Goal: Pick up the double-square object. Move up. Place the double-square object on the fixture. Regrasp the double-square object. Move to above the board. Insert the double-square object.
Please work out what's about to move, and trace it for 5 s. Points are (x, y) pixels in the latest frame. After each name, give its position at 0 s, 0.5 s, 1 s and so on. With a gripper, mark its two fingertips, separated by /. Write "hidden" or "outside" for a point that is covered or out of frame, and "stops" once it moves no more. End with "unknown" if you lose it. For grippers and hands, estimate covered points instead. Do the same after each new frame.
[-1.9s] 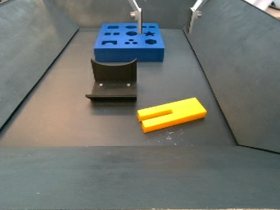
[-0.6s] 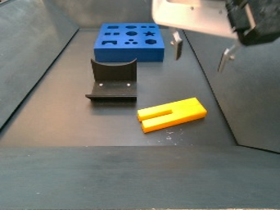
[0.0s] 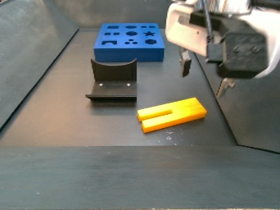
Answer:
yellow double-square object: (172, 114) (172, 114) (172, 114) (172, 114) (172, 114) (172, 115) (173, 118) (173, 118) (171, 116) (171, 110) (172, 103)
gripper: (186, 77)/(218, 94) (183, 85)/(207, 105) (183, 90)/(201, 112) (175, 93)/(187, 115) (170, 99)/(177, 120) (180, 106)/(191, 129) (179, 107)/(193, 130) (182, 112)/(189, 123) (181, 110)/(188, 121) (181, 109)/(187, 120) (182, 99)/(189, 109)

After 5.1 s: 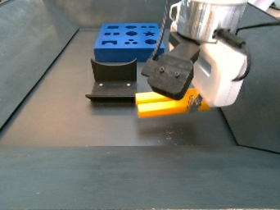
yellow double-square object: (172, 102) (174, 93) (175, 84) (178, 72) (181, 57) (169, 39) (152, 21) (141, 14) (134, 23) (129, 29) (125, 29)
gripper: (183, 97)/(189, 107) (183, 88)/(191, 99) (185, 79)/(193, 89) (188, 67)/(197, 78) (192, 53)/(202, 62) (178, 31)/(189, 38) (156, 14)/(170, 19) (143, 7)/(159, 12) (133, 15)/(150, 18) (123, 19)/(140, 22) (116, 19)/(133, 20)

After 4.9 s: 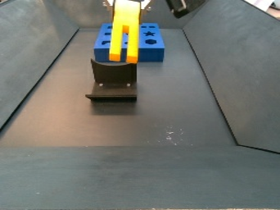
yellow double-square object: (126, 29) (120, 28) (118, 39) (117, 50) (115, 64) (114, 67) stops
gripper: (117, 19)/(134, 21) (111, 18)/(128, 19) (105, 19)/(121, 19) (109, 40)/(124, 39) (108, 53)/(122, 53) (100, 54)/(126, 54) (93, 40)/(127, 40) (89, 19)/(127, 19) outside outside outside

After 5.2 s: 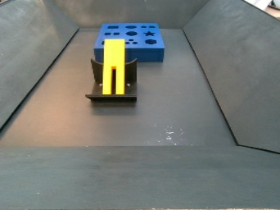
yellow double-square object: (114, 67) (114, 67) (114, 67) (114, 67) (114, 67) (114, 67) (114, 66) (114, 58) (115, 39) (115, 17) (115, 4)
gripper: outside outside outside outside (94, 12)/(130, 9) (96, 33)/(129, 31) (98, 49)/(129, 47) (107, 46)/(121, 45) (107, 25)/(123, 25) outside/(124, 0) outside

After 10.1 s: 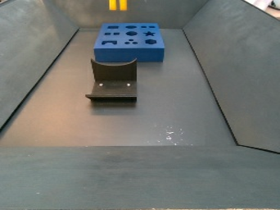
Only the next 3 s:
yellow double-square object: (118, 0) (113, 0) (111, 3) (108, 7) (109, 12) (112, 17) (113, 23)
gripper: outside outside outside outside outside outside (106, 10)/(117, 10)

